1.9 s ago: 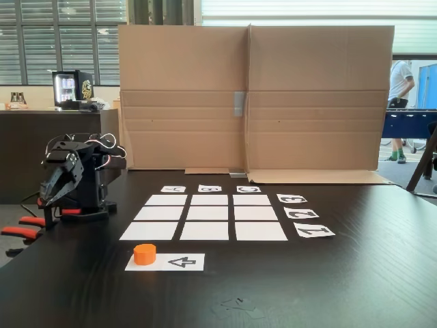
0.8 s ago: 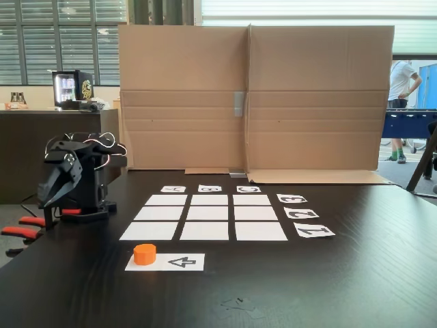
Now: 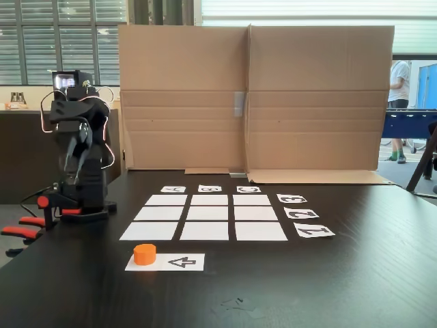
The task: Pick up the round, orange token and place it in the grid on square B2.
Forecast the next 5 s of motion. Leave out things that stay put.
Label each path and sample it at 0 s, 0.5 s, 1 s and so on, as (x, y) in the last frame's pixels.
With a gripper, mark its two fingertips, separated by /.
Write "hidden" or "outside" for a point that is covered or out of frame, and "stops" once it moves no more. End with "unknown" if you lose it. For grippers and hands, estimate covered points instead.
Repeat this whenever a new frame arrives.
round orange token: (145, 254) (145, 254) (145, 254) (145, 254) (145, 254) (145, 254) (145, 254) (144, 255) (140, 246) (158, 187) (186, 153)
black robot gripper: (65, 178)/(69, 182) (88, 178)/(94, 184) (102, 198)/(113, 195) (121, 217)/(142, 216) (135, 231)/(163, 229) (141, 245)/(173, 244) (142, 250)/(173, 254) (142, 253)/(156, 260) (138, 244)/(149, 251) (151, 189)/(168, 186) (178, 158)/(195, 150)

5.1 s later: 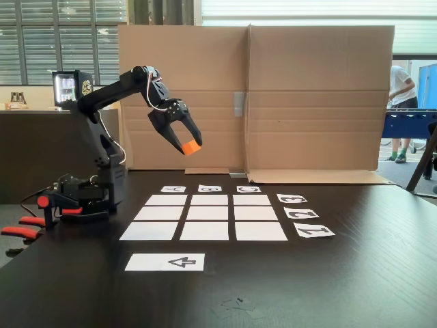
round orange token: (191, 148) (194, 167) (197, 185) (200, 195) (204, 206) (206, 209) stops
black robot gripper: (184, 154)/(201, 145) (187, 170)/(203, 165) (189, 186)/(206, 183) (193, 197)/(210, 194) (197, 208)/(214, 206) (191, 213)/(228, 210) (185, 202)/(222, 178) (102, 176)/(119, 169) (57, 198)/(58, 194) (38, 207)/(34, 204) (38, 207)/(34, 204)

